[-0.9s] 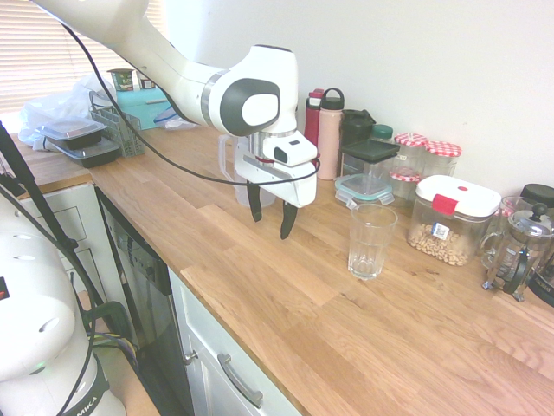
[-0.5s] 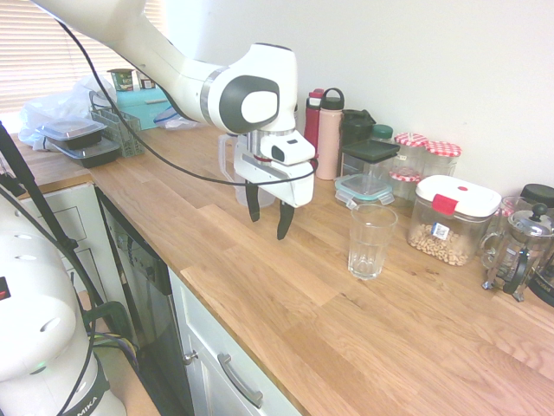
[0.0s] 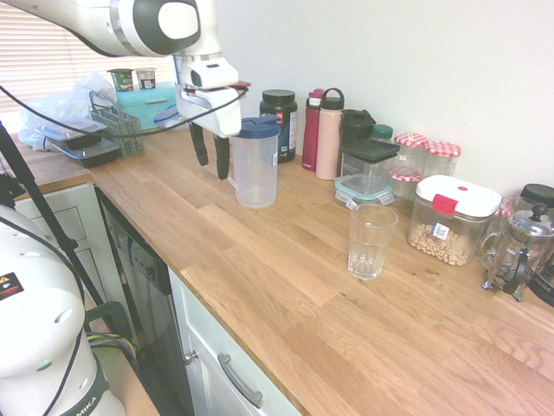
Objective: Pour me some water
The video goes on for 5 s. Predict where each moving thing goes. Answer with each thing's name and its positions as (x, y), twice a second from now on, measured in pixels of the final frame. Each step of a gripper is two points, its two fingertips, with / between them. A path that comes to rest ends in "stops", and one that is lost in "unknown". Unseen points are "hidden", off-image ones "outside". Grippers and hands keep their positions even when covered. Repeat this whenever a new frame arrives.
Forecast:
clear plastic pitcher with blue lid: (254, 161) (254, 161) (254, 161) (254, 161) (254, 161) (254, 161) (254, 149) (261, 155) (274, 176) (306, 195) (352, 212)
gripper: (222, 172)/(204, 160) (201, 149)/(187, 141) (228, 155)/(215, 147) (241, 160)/(227, 151) (237, 158)/(228, 151) (234, 157)/(229, 154) (233, 150)/(231, 149) (237, 135)/(234, 134) (258, 163)/(254, 162) (298, 208)/(292, 207) (373, 206)/(366, 206)

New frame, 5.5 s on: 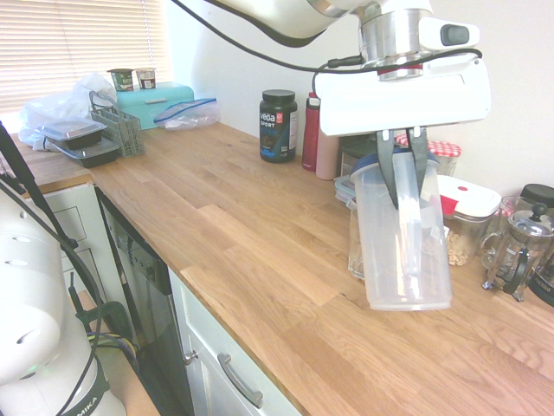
clear plastic pitcher with blue lid: (402, 231) (402, 242) (404, 242) (390, 234) (373, 226) (349, 213) (251, 157) (229, 146) (242, 156) (247, 160) (246, 159)
gripper: (406, 195)/(399, 196) (404, 201)/(397, 202) (406, 201)/(399, 202) (399, 193)/(390, 193) (383, 212)/(376, 210) (321, 203)/(316, 200) (219, 147)/(215, 146) (211, 142)/(208, 141) (224, 152)/(222, 151) stops

